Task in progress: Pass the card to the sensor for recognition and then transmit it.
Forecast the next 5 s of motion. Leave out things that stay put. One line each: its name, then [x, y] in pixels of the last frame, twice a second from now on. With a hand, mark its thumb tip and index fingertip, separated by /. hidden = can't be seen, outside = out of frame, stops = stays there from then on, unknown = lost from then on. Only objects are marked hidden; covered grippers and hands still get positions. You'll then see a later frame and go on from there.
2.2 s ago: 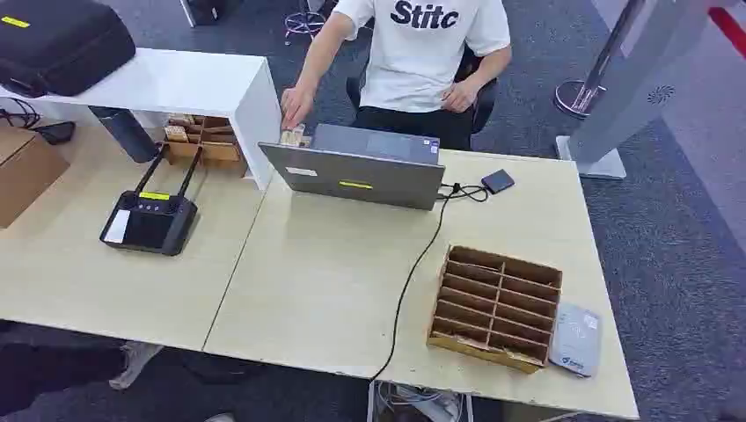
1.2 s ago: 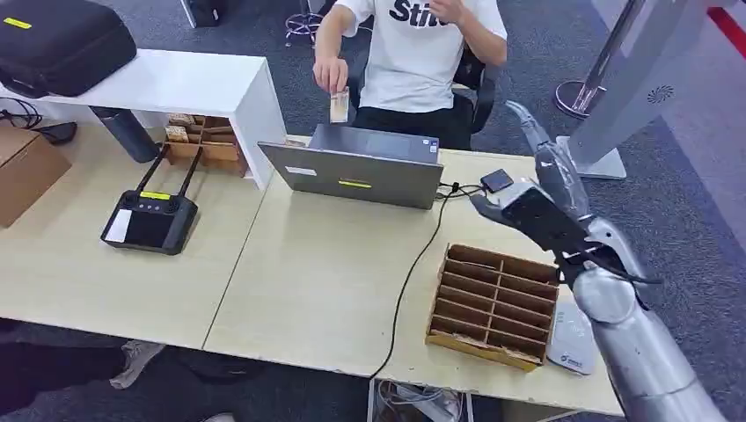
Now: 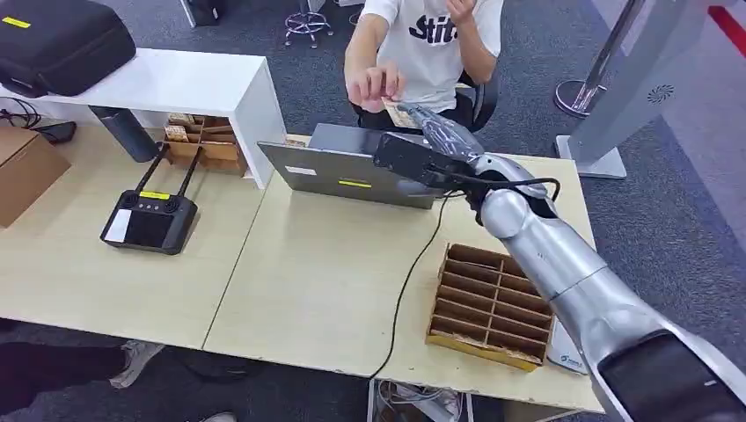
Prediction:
tan printed card: [400, 112] [427, 126] [450, 119] [456, 114] [463, 112] [475, 111] [560, 148] [672, 228] [669, 274] [622, 295] [572, 309]
robot hand: [399, 185]/[397, 105] [417, 141]/[444, 64] [441, 126]/[467, 51] [455, 121]/[457, 100] [465, 120]/[471, 96] [478, 119]/[486, 97] [558, 153]/[570, 137] [667, 232]/[684, 221] [664, 278]/[683, 268] [618, 300]/[636, 287] [570, 315]/[586, 300]
human hand on the left: [393, 96]/[388, 98] [407, 111]/[416, 106] [427, 110]/[441, 101] [429, 107]/[442, 103] [418, 104]/[432, 96] [380, 97]/[386, 96] [352, 97]/[345, 104] [356, 91]/[349, 98] stops
human hand on the right: [452, 2]/[449, 6] [464, 12]/[452, 24] [463, 27]/[451, 34] [462, 29]/[451, 36] [460, 53]/[453, 62] [447, 104]/[449, 115] [430, 132]/[437, 143] [431, 133]/[438, 144] [440, 134]/[445, 146] [442, 134]/[447, 146] [457, 153]/[468, 169]

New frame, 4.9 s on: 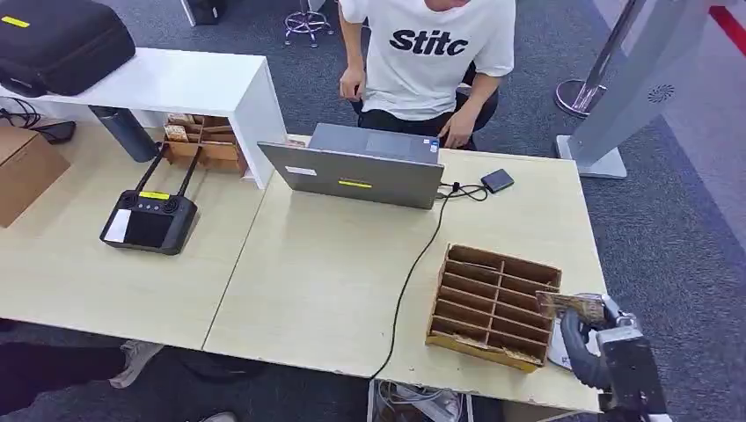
tan printed card: [571, 308] [574, 315] [593, 312] [601, 320] [593, 341] [590, 350] [587, 360] [589, 344] [598, 230] [478, 126] [473, 119]
brown slotted card organizer: [494, 308] [494, 308] [484, 308] [478, 309] stops
brown card with white edge: [474, 267] [474, 267] [461, 271] [453, 273] stops
robot hand: [570, 314]/[585, 298] [571, 318]/[587, 305] [592, 315]/[606, 303] [600, 323]/[614, 311] [592, 344]/[606, 332] [589, 353]/[603, 340] [587, 362]/[600, 348] [587, 349]/[601, 335] [594, 234]/[608, 218] [483, 128]/[494, 104] [477, 124]/[485, 100]
human hand on the left: [361, 92]/[354, 99] [361, 92]/[354, 99] [361, 92]/[354, 99] [361, 92]/[354, 99] [361, 92]/[354, 99] [361, 93]/[354, 100] [361, 93]/[354, 100] [361, 92]/[354, 99] [375, 90]/[373, 101] [424, 99]/[437, 82] [434, 107]/[442, 96]
human hand on the right: [442, 134]/[446, 146] [519, 230]/[552, 262] [503, 245]/[545, 270] [500, 255]/[541, 269] [508, 244]/[534, 249] [486, 189]/[502, 196] [464, 135]/[469, 142] [451, 129]/[457, 136] [451, 120]/[458, 127] [455, 120]/[462, 127] [462, 111]/[467, 119]

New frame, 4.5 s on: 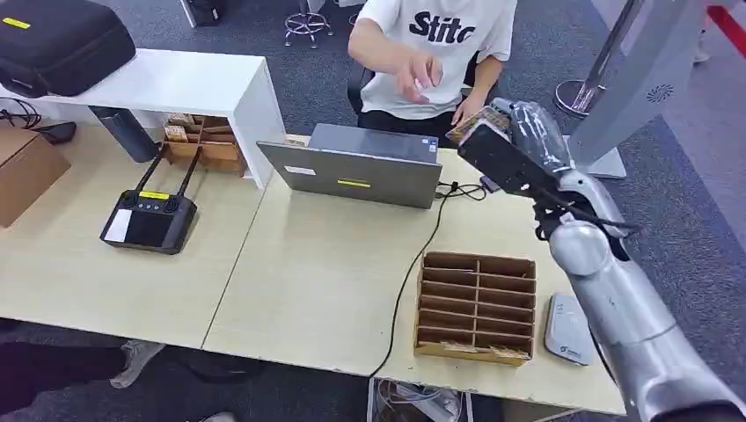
tan printed card: [478, 126] [473, 119] [469, 112] [408, 123] [347, 134] [298, 143] stops
robot hand: [483, 128]/[494, 104] [477, 124]/[485, 100] [472, 120]/[476, 97] [477, 165]/[493, 118] [482, 209]/[511, 139] [486, 252]/[523, 164] [484, 283]/[514, 199] [473, 291]/[493, 208] [460, 296]/[473, 215] [449, 294]/[463, 217] [439, 292]/[454, 219]
human hand on the left: [424, 99]/[437, 82] [434, 107]/[442, 96] [443, 114]/[448, 110] [394, 124]/[392, 122] [345, 134]/[337, 134] [306, 142]/[293, 143] [317, 131]/[306, 134] [361, 94]/[355, 102] stops
human hand on the right: [455, 120]/[462, 127] [462, 111]/[467, 119] [469, 103]/[473, 112] [463, 108]/[467, 117] [457, 113]/[462, 122] [452, 118]/[457, 126] stops

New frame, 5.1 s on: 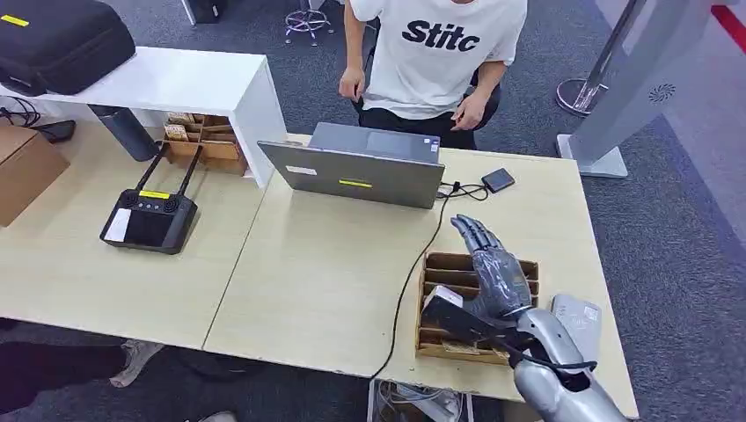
brown slotted card organizer: [478, 309] [478, 309] [478, 309] [475, 319] [472, 333] [472, 333] [472, 333] [472, 333] [472, 333] [472, 333] [471, 315]
brown card with white edge: [453, 273] [453, 273] [453, 273] [453, 275] [453, 277] [453, 277] [453, 277] hidden [453, 289] [453, 289] [451, 274]
robot hand: [437, 291]/[452, 219] [437, 291]/[454, 221] [437, 290]/[455, 222] [451, 276]/[450, 246] [456, 267]/[451, 261] [456, 267]/[451, 261] [467, 249]/[459, 245] [494, 205]/[482, 202] [507, 146]/[492, 144] [496, 112]/[492, 82] [479, 137]/[507, 52]
human hand on the left: [361, 91]/[354, 98] [361, 91]/[354, 98] [361, 91]/[354, 98] [361, 91]/[354, 98] [361, 91]/[354, 98] [361, 91]/[354, 98] [362, 91]/[355, 98] [373, 94]/[367, 103] [356, 112]/[348, 121] [305, 136]/[292, 141] [305, 141]/[291, 145]
human hand on the right: [452, 119]/[455, 128] [452, 119]/[455, 128] [452, 119]/[455, 128] [452, 119]/[455, 128] [452, 119]/[455, 128] [452, 119]/[455, 128] [453, 119]/[455, 128] [454, 119]/[456, 129] [475, 116]/[480, 127] [491, 173]/[504, 188] [471, 252]/[485, 269]

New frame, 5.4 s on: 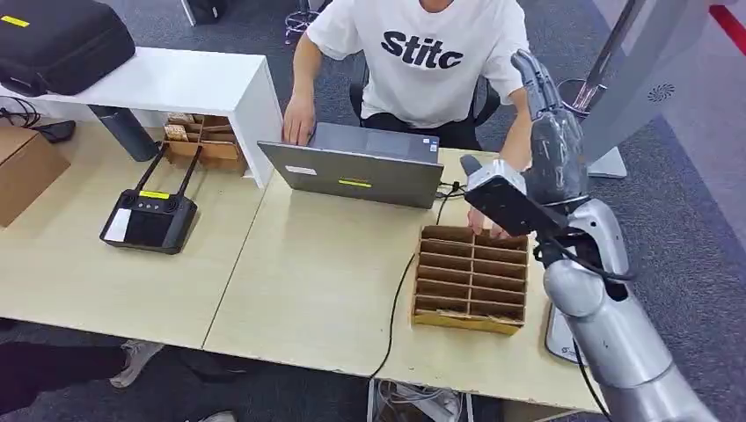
tan printed card: hidden hidden hidden hidden hidden hidden [345, 120] [451, 148] [502, 240] stops
brown card with white edge: [448, 242] [448, 234] [446, 232] [450, 223] [450, 235] stops
robot hand: [466, 159]/[514, 57] [493, 187]/[557, 90] [535, 228]/[587, 150] [555, 281]/[604, 211] [572, 303]/[623, 234] [587, 321]/[642, 256] [589, 319]/[643, 256] [589, 319]/[643, 256] [589, 319]/[643, 256] [586, 321]/[639, 257] [566, 334]/[609, 264]
human hand on the left: [305, 142]/[293, 147] [305, 142]/[293, 147] [305, 142]/[293, 147] [305, 142]/[293, 147] [305, 142]/[293, 147] [305, 132]/[294, 137] [351, 110]/[348, 111] [411, 101]/[413, 101] [390, 107]/[384, 117] stops
human hand on the right: [471, 225]/[478, 234] [436, 216]/[445, 241] [441, 218]/[449, 232] [457, 213]/[450, 227] [459, 223]/[469, 238] [465, 172]/[475, 183] [455, 105]/[456, 111] [463, 146]/[461, 153] [515, 234]/[519, 242] [517, 232]/[525, 243] [528, 211]/[541, 227]

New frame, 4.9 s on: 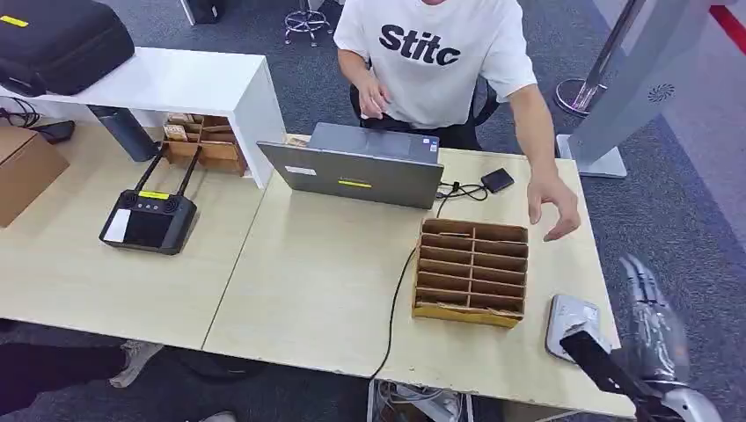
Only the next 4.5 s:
robot hand: [576, 328]/[622, 259] [526, 358]/[557, 284] [498, 370]/[521, 294] [483, 350]/[500, 275] [473, 336]/[485, 263] [473, 337]/[483, 266] [479, 339]/[492, 270] [488, 339]/[502, 271] [493, 344]/[505, 275] [495, 342]/[505, 276]
human hand on the left: [386, 107]/[380, 118] [392, 120]/[386, 129] [390, 123]/[383, 131] stops
human hand on the right: [534, 222]/[547, 239] [506, 170]/[518, 178] outside outside outside outside outside outside outside outside

